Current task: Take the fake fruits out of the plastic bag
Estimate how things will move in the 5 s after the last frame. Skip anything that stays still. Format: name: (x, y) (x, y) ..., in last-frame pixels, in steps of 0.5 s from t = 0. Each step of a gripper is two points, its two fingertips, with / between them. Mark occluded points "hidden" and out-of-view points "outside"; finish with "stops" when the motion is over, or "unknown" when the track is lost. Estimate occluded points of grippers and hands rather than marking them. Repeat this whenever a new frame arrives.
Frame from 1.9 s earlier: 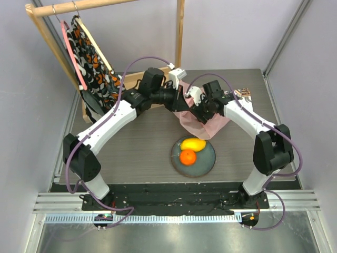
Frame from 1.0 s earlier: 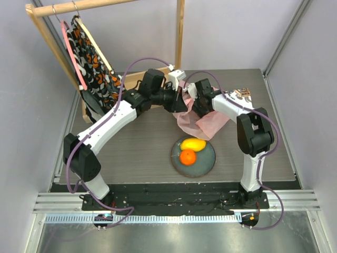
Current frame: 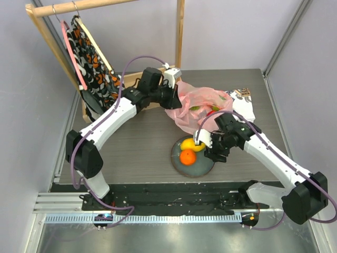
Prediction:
dark purple plum: (213, 153) (205, 151) stops
robot's left gripper: (182, 106)/(182, 106) (177, 106)/(177, 106) (177, 107)/(177, 107) (178, 107)/(178, 107) (178, 107)/(178, 107) (183, 109)/(183, 109) (183, 107)/(183, 108) (183, 107)/(183, 107) (185, 111)/(185, 111) (185, 113)/(185, 113) (185, 114)/(185, 114)
robot's right gripper: (213, 160)/(214, 148) (206, 154)/(207, 142) (200, 119)/(209, 102) (193, 114)/(196, 111) (228, 121)/(231, 117) (220, 100)/(224, 95) (197, 118)/(199, 114) (223, 121)/(226, 118) (226, 119)/(229, 115) (212, 116)/(214, 110) (208, 118)/(210, 109)

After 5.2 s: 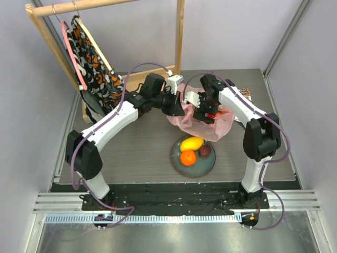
pink plastic bag: (201, 113) (201, 113) (201, 112) (202, 112) (202, 112) (201, 111) (204, 109) (207, 110) (199, 119) (200, 126) (209, 103)
red apple: (212, 115) (213, 115) (215, 115) (218, 117) (219, 118) (219, 120) (220, 121) hidden hidden (211, 133) hidden
robot's left gripper: (185, 114)/(185, 114) (184, 115)/(184, 115) (183, 115)/(183, 116) (183, 115)/(183, 115) (183, 115)/(183, 115) (182, 115)/(182, 115) (180, 112)/(180, 112) (191, 79)/(191, 79) (186, 99)/(187, 99) (175, 114)/(175, 114) (176, 64)/(176, 64)
robot's right gripper: (207, 123)/(210, 109) (209, 123)/(211, 109) (210, 122)/(213, 110) (214, 129)/(218, 116) (209, 112)/(212, 104) (213, 125)/(214, 122) (246, 131)/(248, 128) (231, 98)/(241, 91) (208, 126)/(210, 123) (219, 149)/(226, 142) (247, 96)/(247, 96)

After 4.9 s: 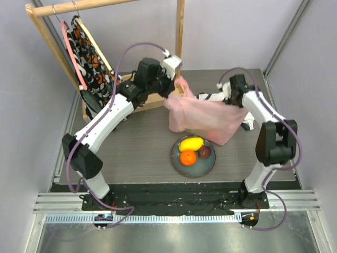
pink plastic bag: (205, 114) (218, 79) (201, 96) (201, 94) (199, 98) (200, 105) (200, 106) (200, 106) (200, 106) stops
red apple: hidden hidden hidden (208, 96) hidden (208, 115) (207, 115) (207, 114) (207, 111) (207, 103) (207, 141)
robot's left gripper: (174, 88)/(174, 88) (178, 46)/(178, 46) (174, 106)/(174, 106) (175, 99)/(175, 99) (171, 93)/(171, 94) (172, 99)/(172, 99) (171, 103)/(172, 103) (172, 103)/(172, 103) (172, 104)/(172, 104) (171, 103)/(172, 103) (169, 101)/(169, 101)
robot's right gripper: (236, 117)/(236, 116) (257, 75)/(257, 75) (235, 128)/(239, 127) (212, 90)/(214, 88) (206, 109)/(206, 108) (214, 123)/(214, 122) (203, 118)/(210, 112) (204, 116)/(216, 107) (205, 113)/(213, 107) (202, 102)/(212, 93) (207, 153)/(209, 140)

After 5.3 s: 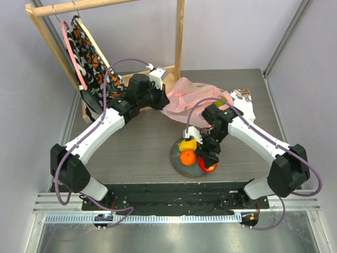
pink plastic bag: (198, 102) (197, 102) (197, 102) (199, 103) (201, 104) (200, 100) (198, 99) (197, 100) (197, 99) (201, 105) (202, 110)
green pear: (221, 102) (221, 102) (221, 102) (221, 102) (221, 102) (221, 101) hidden (205, 94) (205, 95) hidden hidden
green grape bunch: hidden hidden hidden hidden hidden hidden (195, 98) (195, 98) (196, 99) (197, 105) (197, 111)
robot's left gripper: (169, 101)/(169, 101) (167, 102)/(167, 102) (167, 103)/(167, 103) (168, 103)/(168, 103) (170, 100)/(170, 100) (171, 95)/(171, 95) (173, 97)/(173, 97) (174, 98)/(174, 98) (176, 99)/(176, 99) (174, 101)/(174, 101) (177, 113)/(177, 113)
robot's right gripper: (206, 166)/(205, 154) (205, 168)/(204, 157) (205, 169)/(204, 154) (207, 130)/(212, 113) (206, 109)/(211, 103) (209, 106)/(217, 98) (214, 97)/(223, 89) (217, 99)/(219, 97) (209, 107)/(212, 104) (211, 116)/(214, 114) (216, 119)/(222, 115)

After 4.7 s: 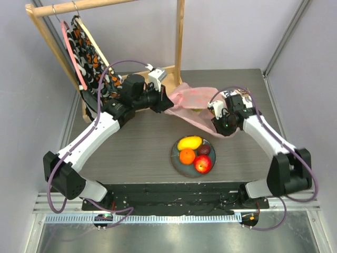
pink plastic bag: (204, 109) (202, 111) (199, 112) (199, 110) (200, 110) (201, 114) (194, 109) (193, 108) stops
green pear: hidden (215, 116) (210, 111) (204, 105) (206, 103) (205, 106) (181, 134) (182, 154) (181, 161) stops
green round fruit: hidden hidden (213, 120) hidden hidden (212, 123) (212, 123) (206, 123) (204, 123) stops
green grape bunch: (197, 108) (197, 113) (197, 114) (194, 112) (192, 111) (191, 112) stops
robot's left gripper: (173, 104)/(173, 104) (178, 116)/(178, 116) (178, 118)/(178, 118) (181, 114)/(181, 114) (181, 113)/(181, 113) (178, 110)/(178, 110) (169, 102)/(169, 102) (160, 95)/(160, 95) (159, 98)/(159, 98) stops
robot's right gripper: (218, 136)/(221, 133) (213, 120)/(222, 114) (204, 116)/(217, 107) (197, 107)/(207, 97) (196, 106)/(205, 98) (194, 105)/(201, 92) (172, 142)/(173, 125) (175, 167)/(175, 153) (170, 167)/(173, 154) (170, 166)/(174, 154) (170, 167)/(176, 151)

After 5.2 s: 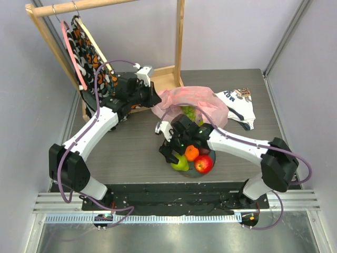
pink plastic bag: (191, 108) (192, 110) (193, 115) (192, 116) (191, 119) (190, 120) (192, 118) (193, 113) (191, 110) (191, 112) (192, 113)
green round fruit: (202, 124) (202, 125) hidden hidden (205, 124) (204, 125) (206, 123) (191, 135) (192, 168) (193, 171) (194, 173)
green grape bunch: (189, 112) (189, 112) (190, 115) (190, 116) (194, 120) (193, 121) (193, 118) (187, 112) (188, 113) (188, 115) (189, 116)
robot's left gripper: (161, 100)/(161, 100) (162, 99)/(162, 99) (169, 109)/(169, 109) (170, 120)/(170, 120) (164, 129)/(164, 129) (164, 129)/(164, 129) (168, 122)/(168, 122) (170, 104)/(170, 104) (164, 100)/(164, 100) (163, 104)/(163, 104) (164, 105)/(164, 105)
robot's right gripper: (167, 161)/(174, 145) (189, 95)/(198, 87) (206, 135)/(210, 129) (203, 132)/(210, 123) (203, 124)/(213, 115) (201, 130)/(212, 120) (196, 115)/(206, 106) (181, 146)/(184, 130) (186, 182)/(182, 166) (190, 181)/(185, 166) (191, 178)/(185, 163)

